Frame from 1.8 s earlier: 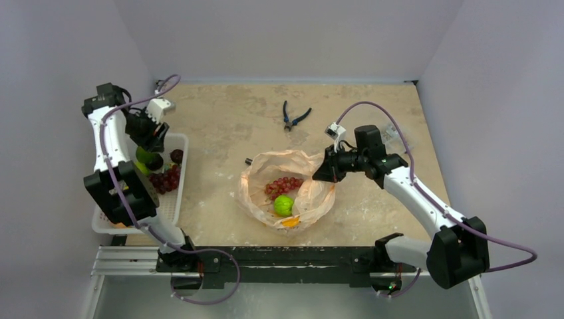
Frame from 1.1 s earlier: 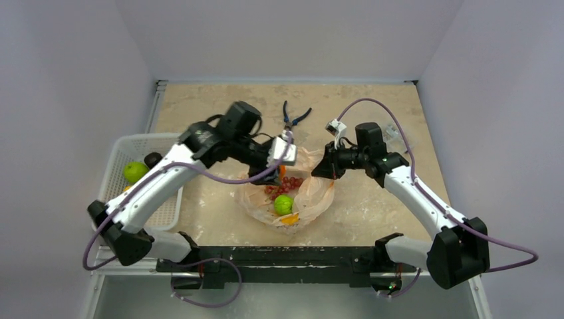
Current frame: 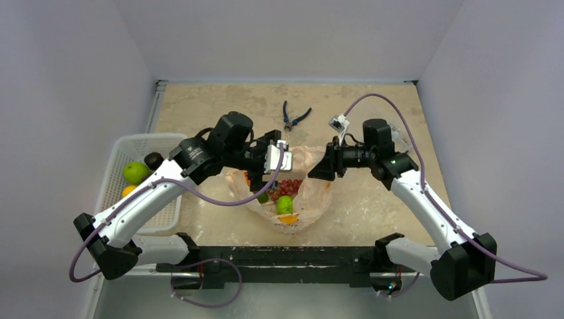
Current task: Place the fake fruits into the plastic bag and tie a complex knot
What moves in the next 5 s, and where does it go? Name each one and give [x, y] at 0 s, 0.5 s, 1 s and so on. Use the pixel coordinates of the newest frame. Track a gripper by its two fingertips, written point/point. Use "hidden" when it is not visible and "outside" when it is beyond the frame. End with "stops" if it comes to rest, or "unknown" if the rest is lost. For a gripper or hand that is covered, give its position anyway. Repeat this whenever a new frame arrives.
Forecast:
translucent orange plastic bag: [284, 189] [284, 189] [285, 189] [287, 186] [287, 164] [282, 155] [282, 162] [276, 177] [278, 185] [298, 180] [292, 180]
orange and green fake mango: [257, 187] [257, 187] [257, 187] [258, 185] [260, 178] hidden hidden [257, 177] hidden [276, 184] [273, 185]
robot's left gripper: [282, 154]/[280, 185] [252, 146]/[260, 177] [221, 184]/[240, 198] [242, 182]/[250, 186] [236, 134]/[236, 135] [244, 124]/[244, 125] [238, 151]/[239, 152] [254, 81]/[255, 82] [255, 143]/[255, 144] [245, 145]/[245, 146] [214, 127]/[232, 156]
robot's right gripper: [308, 174]/[312, 169] [321, 175]/[326, 170] [324, 179]/[329, 176] [324, 177]/[325, 176] [334, 119]/[335, 118] [331, 126]/[332, 125] [333, 142]/[334, 141] [332, 138]/[333, 137] [332, 144]/[333, 143] [328, 138]/[329, 137] [332, 142]/[333, 140]

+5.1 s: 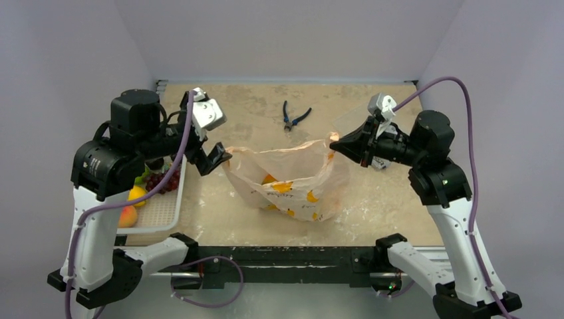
translucent orange plastic bag: [291, 180] [291, 180] [291, 181] [292, 183] [294, 185] stops
robot's left gripper: [214, 121]/[232, 155] [287, 100]/[290, 143] [297, 136]/[303, 161] [301, 169]/[304, 187] [302, 165]/[303, 182] [302, 179]/[304, 193] [297, 180]/[297, 181] [298, 182]/[298, 182] [296, 182]/[296, 183] [296, 179]/[296, 180] [296, 175]/[296, 176]
robot's right gripper: [332, 142]/[332, 141] [331, 144]/[332, 143] [333, 145]/[334, 144] [336, 145]/[337, 144] [336, 150]/[337, 149] [336, 147]/[337, 146] [334, 148]/[340, 142] [326, 172]/[341, 148] [315, 169]/[330, 152] [320, 165]/[337, 151] [316, 160]/[319, 157]

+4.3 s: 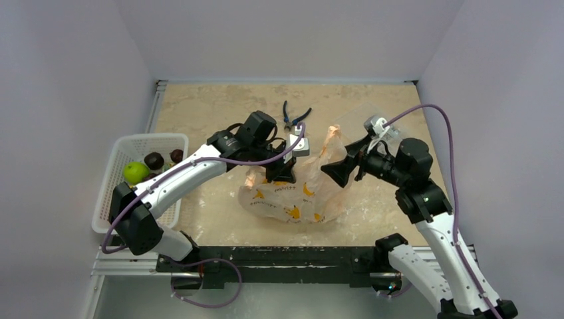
translucent orange plastic bag: [295, 188] [295, 188] [293, 187] [288, 187] [283, 186] [281, 186] [281, 185] [284, 184] [296, 187] [298, 190] [297, 191]
robot's left gripper: [296, 180]/[296, 181] [296, 177]/[296, 178] [289, 164]/[292, 187] [297, 130]/[304, 153] [311, 150]/[312, 154] [313, 147]/[313, 147] [312, 145]/[313, 153] [283, 162]/[285, 172] [296, 175]/[296, 176] [299, 186]/[299, 187] [300, 179]/[301, 180]
robot's right gripper: [322, 166]/[339, 149] [311, 168]/[326, 158] [314, 155]/[314, 154] [311, 156]/[311, 155] [306, 159]/[306, 157] [299, 165]/[308, 141] [292, 162]/[292, 161] [293, 163]/[293, 162] [295, 160]/[295, 159] [295, 153]/[299, 151] [296, 160]/[299, 158]

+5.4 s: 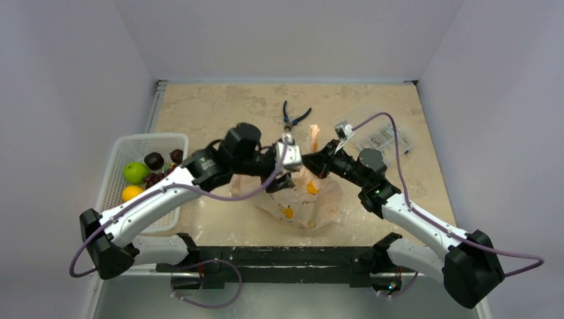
robot's left gripper: [293, 166]/[295, 185] [301, 134]/[313, 150] [309, 134]/[310, 134] [300, 133]/[300, 133] [300, 124]/[300, 125] [240, 103]/[253, 124] [223, 161]/[230, 188] [258, 158]/[258, 189] [255, 167]/[259, 199] [261, 157]/[269, 189] [266, 168]/[266, 169]
robot's right gripper: [298, 157]/[299, 157] [294, 155]/[294, 154] [292, 158]/[294, 154] [290, 158]/[292, 156] [291, 157]/[292, 156] [294, 169]/[294, 168] [294, 169]/[295, 168] [293, 170]/[294, 169] [293, 170]/[294, 169] [293, 170]/[293, 169] [297, 164]/[298, 163]

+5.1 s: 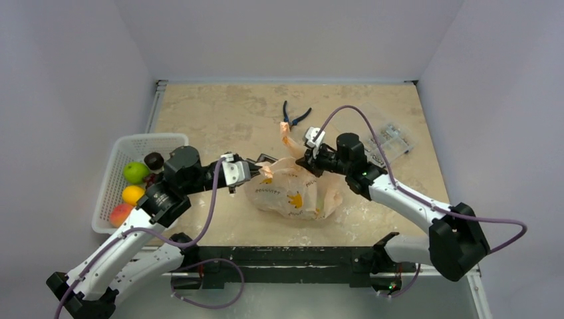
robot's left gripper: [266, 169]/[266, 170] [266, 181]/[266, 182] [269, 179]/[269, 180] [270, 177]/[270, 178] [274, 162]/[275, 163] [276, 148]/[276, 148] [273, 151]/[273, 152] [273, 155]/[273, 156] [273, 160]/[274, 161] [285, 161]/[285, 163] [296, 163]/[295, 165]
robot's right gripper: [297, 161]/[297, 160] [300, 157]/[303, 152] [307, 157]/[320, 127] [274, 186]/[277, 157] [279, 184]/[279, 183] [281, 192]/[283, 176] [298, 182]/[308, 152] [326, 162]/[338, 138] [316, 158]/[320, 138] [299, 160]/[299, 159] [293, 167]/[293, 164]

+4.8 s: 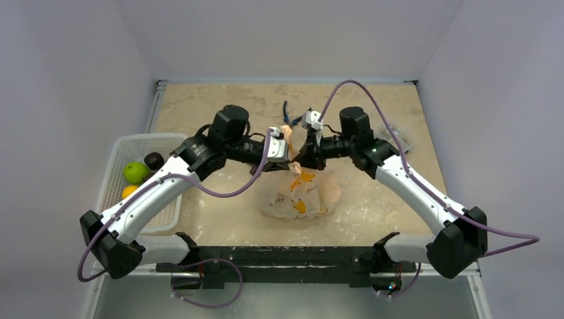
robot's left gripper: [294, 166]/[294, 168] [296, 162]/[295, 163] [302, 160]/[302, 161] [280, 135]/[279, 157] [299, 119]/[299, 138] [307, 135]/[304, 146] [301, 137]/[301, 138] [283, 176]/[283, 177] [307, 188]/[307, 190] [300, 179]/[300, 180] [299, 178]/[299, 179]
robot's right gripper: [291, 162]/[291, 161] [297, 179]/[297, 164] [292, 177]/[292, 166] [293, 174]/[293, 173] [296, 179]/[296, 178] [297, 180]/[296, 179] [297, 180]/[297, 179] [295, 175]/[295, 174] [297, 178]/[297, 177] [301, 184]/[304, 175] [315, 174]/[318, 153]

